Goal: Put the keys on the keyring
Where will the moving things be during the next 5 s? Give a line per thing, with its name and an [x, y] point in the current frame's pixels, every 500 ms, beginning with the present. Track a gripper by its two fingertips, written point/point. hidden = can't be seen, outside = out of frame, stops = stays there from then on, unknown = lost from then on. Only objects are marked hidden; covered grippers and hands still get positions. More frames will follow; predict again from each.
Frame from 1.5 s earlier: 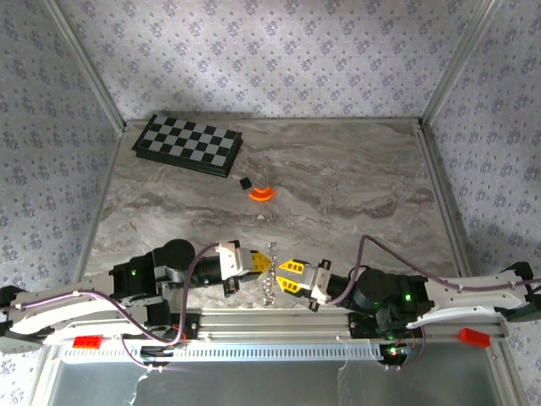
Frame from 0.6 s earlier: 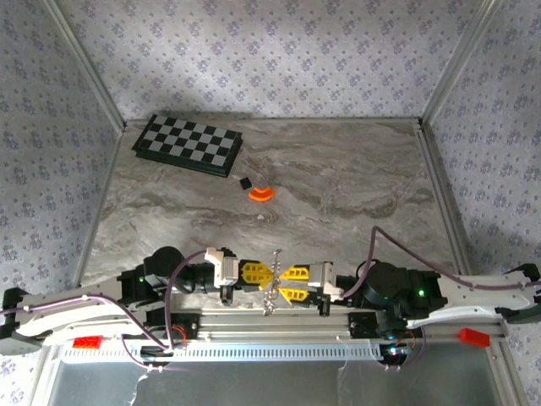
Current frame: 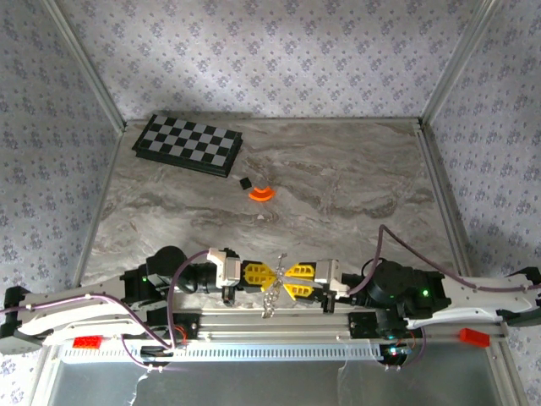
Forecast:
metal keyring holder with small rings: [275, 286] [277, 287] [279, 288] [280, 277] [292, 278] [288, 281] [292, 277] [293, 272] [289, 269] [287, 269] [283, 270]
robot's left gripper: [276, 275]/[276, 275] [277, 275]/[277, 275] [278, 275]/[278, 275] [274, 265]/[275, 276] [266, 258]/[267, 265] [269, 252]/[273, 264] [272, 251]/[276, 265] [286, 255]/[288, 264] [288, 255]/[289, 258] [286, 251]/[287, 257] [285, 254]/[285, 254]
robot's right gripper: [283, 285]/[284, 276] [282, 282]/[283, 274] [280, 279]/[280, 278] [284, 269]/[284, 269] [295, 265]/[296, 265] [295, 268]/[295, 268] [298, 263]/[298, 263] [297, 258]/[297, 258] [293, 258]/[293, 258] stops

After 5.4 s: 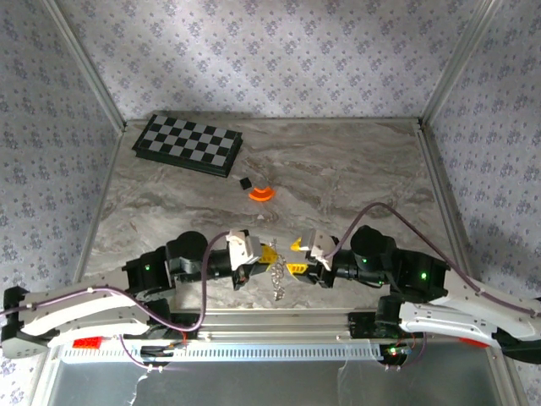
robot's left gripper: [276, 254]/[276, 254] [271, 258]/[271, 259] [272, 259]/[272, 259] [273, 262]/[273, 262] [272, 264]/[272, 264] [270, 263]/[270, 263] [269, 262]/[269, 262] [258, 247]/[262, 262] [275, 256]/[277, 269] [280, 257]/[281, 266] [282, 259]/[283, 266]
robot's right gripper: [287, 265]/[292, 249] [279, 269]/[283, 249] [277, 264]/[277, 261] [276, 277]/[278, 262] [279, 270]/[283, 251] [273, 268]/[274, 259] [273, 265]/[273, 265] [286, 258]/[286, 258] [289, 263]/[289, 263] stops

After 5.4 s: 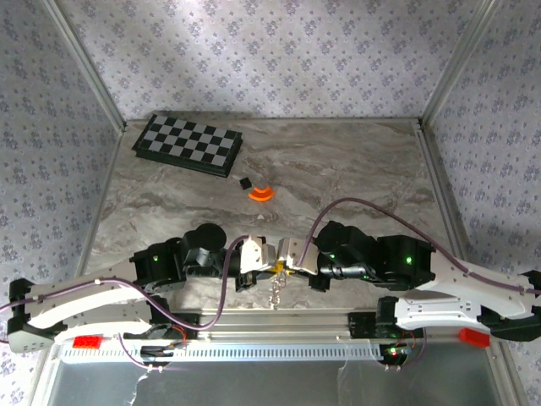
robot's right gripper: [286, 266]/[286, 265] [283, 269]/[283, 265] [284, 267]/[284, 267] [283, 268]/[284, 265] [284, 268]/[284, 266] [283, 268]/[283, 266] [281, 269]/[282, 266] [280, 269]/[281, 267] [290, 279]/[293, 258] [282, 276]/[284, 260] [279, 275]/[279, 267]

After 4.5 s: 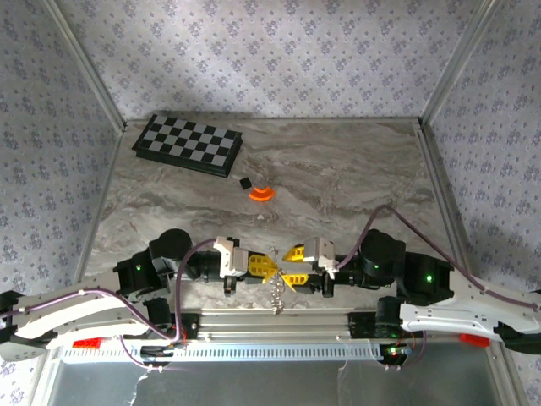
metal keyring holder with small rings: [276, 281] [273, 279] [271, 277] [274, 275] [285, 276] stops
robot's left gripper: [277, 267]/[277, 268] [278, 266]/[278, 266] [280, 266]/[280, 267] [280, 258]/[281, 270] [279, 255]/[280, 267] [283, 258]/[284, 267] [285, 261]/[286, 267] [286, 267]/[286, 267] stops
robot's right gripper: [282, 276]/[284, 260] [279, 275]/[279, 267] [280, 275]/[280, 269] [283, 269]/[283, 269] [289, 264]/[289, 264] [290, 268]/[290, 268] [289, 269]/[289, 269] stops

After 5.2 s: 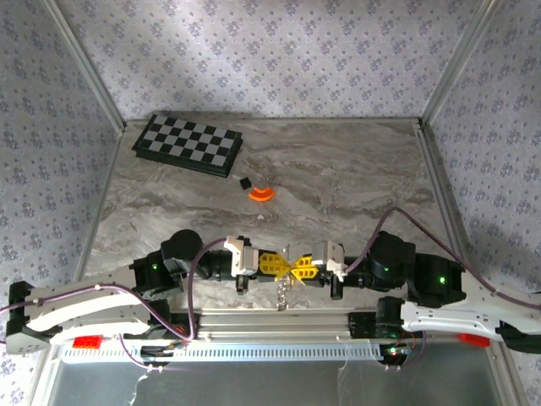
metal keyring holder with small rings: [284, 277] [283, 277] [291, 283] [291, 281] [289, 277] [293, 276] [299, 276] [300, 275] [293, 274] stops
robot's left gripper: [289, 265]/[289, 266] [287, 257]/[288, 269] [286, 259]/[287, 270] [289, 259]/[290, 268] [291, 266]/[291, 266] [296, 266]/[296, 266] [299, 266]/[299, 266] [299, 254]/[300, 260] [293, 258]/[293, 262] stops
robot's right gripper: [290, 270]/[291, 268] [294, 268]/[294, 267] [297, 270]/[297, 270] [296, 271]/[296, 271] [296, 270]/[296, 269] [297, 269]/[298, 263] [299, 268]/[299, 266] [301, 261]/[301, 261] [296, 263]/[296, 263] [295, 261]/[295, 259] [293, 262]/[294, 259]

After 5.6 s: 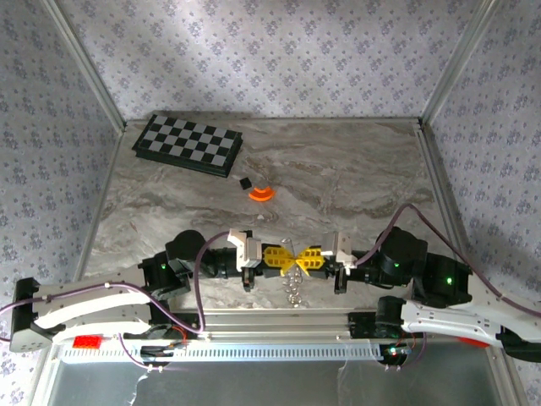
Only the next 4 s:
robot's left gripper: [294, 258]/[294, 258] [288, 251]/[289, 257] [286, 258]/[286, 258] [286, 256]/[286, 256] [288, 256]/[288, 256] [288, 256]/[288, 256] [287, 257]/[287, 257] stops
robot's right gripper: [295, 260]/[295, 260] [292, 260]/[293, 259] [291, 262]/[291, 262] [295, 263]/[297, 254] [300, 266]/[302, 255] [300, 271]/[302, 256] [291, 278]/[294, 260] [286, 273]/[287, 264] [289, 267]/[289, 267]

